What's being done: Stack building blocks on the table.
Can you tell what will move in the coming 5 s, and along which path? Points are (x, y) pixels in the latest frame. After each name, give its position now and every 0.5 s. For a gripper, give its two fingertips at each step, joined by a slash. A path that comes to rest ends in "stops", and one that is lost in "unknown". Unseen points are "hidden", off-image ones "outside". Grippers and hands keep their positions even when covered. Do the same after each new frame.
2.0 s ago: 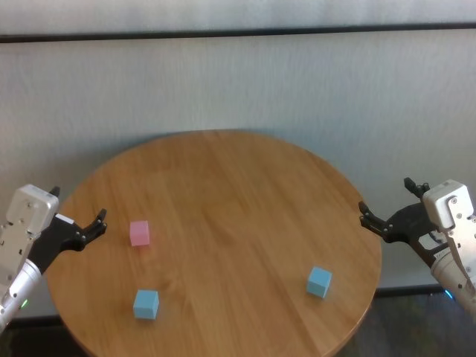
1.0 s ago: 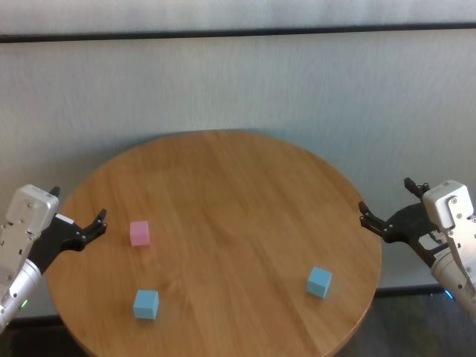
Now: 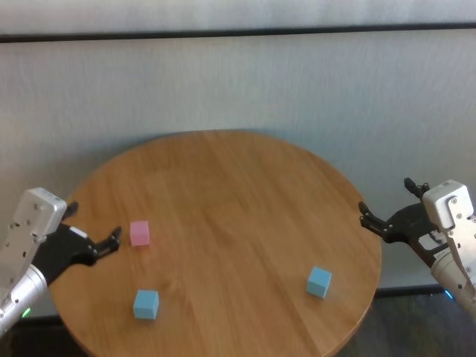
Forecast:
robot's left gripper: (76, 198)/(117, 221) (94, 235)/(131, 259) (99, 255)/(136, 277) (109, 265)/(145, 287) (118, 266)/(156, 288) (119, 266)/(158, 289) (121, 267)/(161, 288) (124, 270)/(164, 289) (127, 273)/(167, 292) stops

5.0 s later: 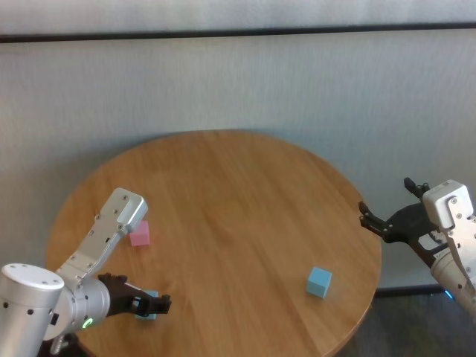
light blue cube: (146, 304) (144, 304) (143, 304) (143, 303) (143, 303) (142, 303) (141, 301) (139, 299) (144, 288) (159, 266) (199, 263)
robot's left gripper: (129, 275)/(169, 294) (125, 276)/(165, 295) (123, 273)/(163, 292) (124, 275)/(163, 293) (124, 277)/(163, 295) (126, 278)/(160, 293) (132, 281)/(154, 291) (137, 279)/(153, 287) (145, 268)/(160, 277) (168, 250)/(181, 262) (203, 246)/(214, 259)

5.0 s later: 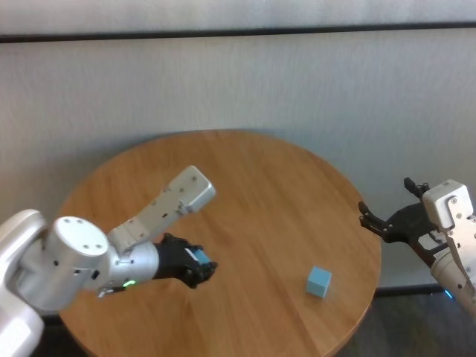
light blue cube: (199, 263) (210, 273) (212, 269) (212, 270) (213, 274) stops
robot's left gripper: (203, 246)/(214, 259) (219, 253)/(229, 266) (222, 252)/(232, 265) (221, 250)/(233, 266) (215, 237)/(235, 262) (172, 189)/(205, 217) (88, 167)/(130, 190) (60, 162)/(106, 183) stops
robot's right gripper: (361, 201)/(402, 180) (361, 201)/(402, 180) (361, 201)/(402, 180) (361, 201)/(402, 180) (361, 201)/(402, 180) (361, 201)/(402, 180) (361, 201)/(402, 180) (361, 201)/(402, 180) (353, 209)/(393, 187) (336, 233)/(370, 210) (324, 261)/(355, 236)

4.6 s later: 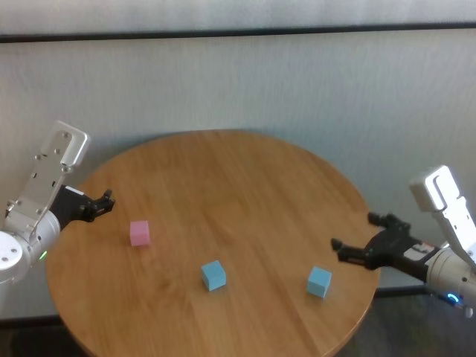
light blue cube: (319, 282) (319, 282) (319, 282) (319, 282) (319, 282) (319, 282) (319, 282) (319, 282) (319, 282) (315, 278) (294, 264)
robot's right gripper: (333, 239)/(366, 215) (324, 266)/(353, 240) (319, 280)/(346, 252) (312, 282)/(336, 252) (307, 283)/(330, 253) (304, 287)/(326, 257) (303, 289)/(325, 260) (302, 289)/(325, 261) (304, 286)/(322, 263) (306, 280)/(316, 266) (283, 269)/(291, 258)

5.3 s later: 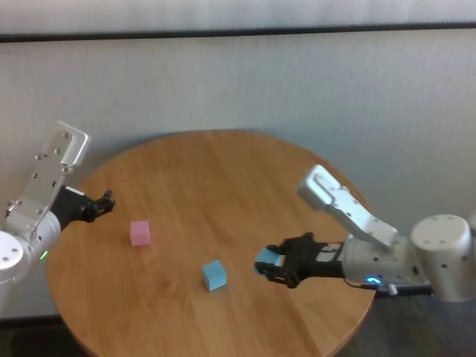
light blue cube: (268, 263) (243, 268) (230, 268) (224, 264) (219, 260) (216, 259) (213, 260) stops
robot's right gripper: (259, 265)/(267, 253) (229, 270)/(238, 258) (214, 266)/(224, 255) (209, 263)/(219, 252) (207, 262)/(217, 251) (203, 261)/(213, 250) (200, 266)/(211, 255) (199, 263)/(209, 252) (199, 262)/(209, 251) (197, 264)/(211, 249) (198, 251)/(222, 228)

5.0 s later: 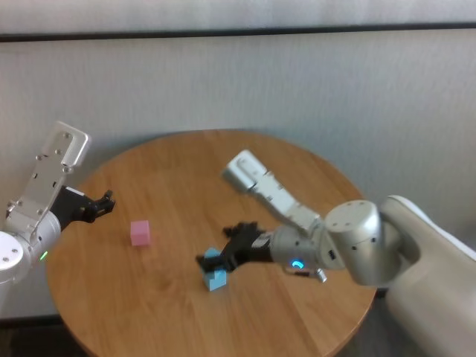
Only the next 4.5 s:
robot's left gripper: (63, 165)/(108, 185) (63, 165)/(108, 185) (68, 168)/(113, 189) (90, 185)/(133, 205) (109, 197)/(153, 211) (109, 194)/(154, 202) (105, 199)/(150, 204) (99, 205)/(143, 210) (100, 210)/(143, 215) (105, 211)/(148, 214)
robot's right gripper: (198, 251)/(222, 228) (232, 200)/(265, 180) (294, 154)/(331, 141) (316, 146)/(355, 133) (312, 146)/(351, 134) stops

